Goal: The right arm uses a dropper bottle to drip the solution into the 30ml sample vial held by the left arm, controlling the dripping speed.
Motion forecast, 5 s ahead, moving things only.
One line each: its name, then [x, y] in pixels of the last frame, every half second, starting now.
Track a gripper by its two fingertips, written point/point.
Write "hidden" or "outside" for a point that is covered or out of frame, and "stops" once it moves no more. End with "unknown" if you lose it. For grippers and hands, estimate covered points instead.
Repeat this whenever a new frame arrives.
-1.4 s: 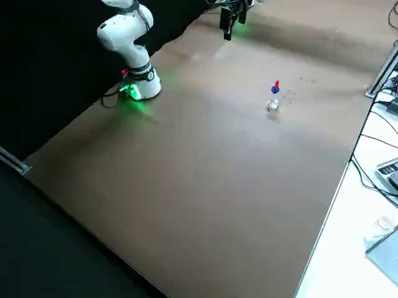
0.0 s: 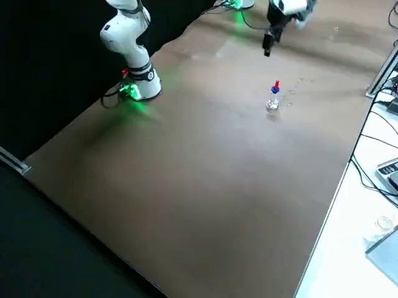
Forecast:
glass dropper with red bulb: [275, 91] [275, 91] [275, 91] [275, 91] [275, 91] [275, 91] [275, 91] [275, 91] [275, 90] [275, 89] [277, 82]
robot's left gripper: outside outside outside [340, 8]/[355, 11] [331, 27]/[345, 30] [330, 27]/[345, 31] [326, 31]/[340, 35] [327, 33]/[341, 36] [330, 34]/[340, 37] stops
robot's right gripper: [267, 56]/[276, 43] [279, 78]/[286, 67] [279, 86]/[283, 78] [277, 86]/[281, 79] [276, 87]/[279, 82] [277, 85]/[278, 83] [277, 85]/[278, 84] [277, 86]/[278, 83] [277, 85]/[278, 84] [277, 84]/[279, 82] [279, 76]/[280, 75]

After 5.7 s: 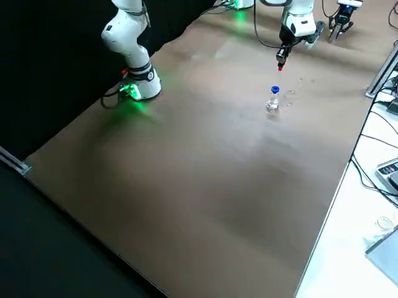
glass dropper with red bulb: [279, 72] [282, 64] [284, 57] [289, 44] [296, 33] [303, 29] [308, 27] [308, 30] [307, 32] stops
small clear sample vial: [335, 34] [334, 34] [334, 33] [324, 37] [315, 41] [311, 42] stops
robot's left gripper: [331, 37]/[336, 38] [331, 37]/[336, 38] [330, 37]/[335, 38] [321, 43]/[327, 44] [309, 48]/[315, 49] [304, 49]/[310, 50] stops
robot's right gripper: [281, 66]/[282, 65] [282, 60]/[284, 58] [285, 52]/[286, 49] [288, 39]/[289, 37] [297, 24]/[299, 22] [305, 21]/[307, 19] [308, 23]/[310, 20] [305, 25]/[307, 22] [306, 25]/[307, 23] stops

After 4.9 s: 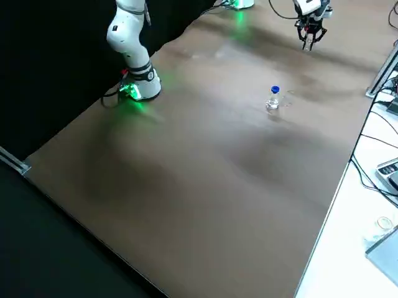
glass dropper with red bulb: [307, 35] [307, 36] [309, 33] [301, 42] [291, 54] [282, 64] [282, 68] [281, 72] stops
small clear sample vial: [308, 43] [308, 44] [309, 44] [320, 41] [331, 35] [341, 27] [341, 29] stops
robot's left gripper: [304, 50]/[310, 51] [304, 50]/[310, 51] [305, 50]/[311, 51] [315, 47]/[321, 48] [327, 39]/[333, 40] [337, 31]/[343, 32] [338, 33]/[343, 34] [337, 34]/[342, 35] [336, 34]/[343, 35] [332, 32]/[348, 35] [336, 20]/[350, 25]
robot's right gripper: [305, 26]/[306, 25] [306, 27]/[307, 26] [309, 25]/[310, 24] [301, 33]/[302, 32] [290, 51]/[291, 50] [283, 58]/[284, 57] [283, 60]/[283, 60] [282, 68]/[283, 67] [282, 68]/[283, 67] [282, 68]/[282, 67] [278, 69]/[279, 69]

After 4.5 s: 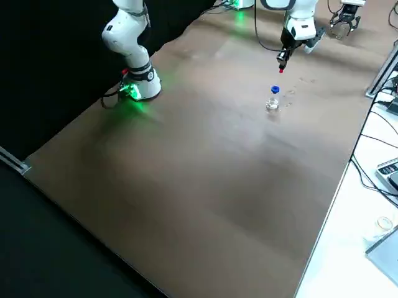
glass dropper with red bulb: [280, 74] [280, 74] [280, 75] [280, 76] [279, 76] [279, 77] [278, 80] [276, 87] [275, 91] stops
robot's left gripper: [332, 32]/[347, 35] [335, 22]/[350, 26] outside/[355, 1] outside outside outside outside outside outside outside outside
robot's right gripper: [282, 68]/[282, 67] [279, 69]/[279, 68] [279, 69]/[280, 68] [281, 70]/[282, 69] [281, 70]/[281, 69] [280, 71]/[281, 71] [280, 74]/[281, 73] [278, 78]/[280, 76] [278, 78]/[284, 72] [273, 60]/[280, 51] [250, 26]/[259, 16]

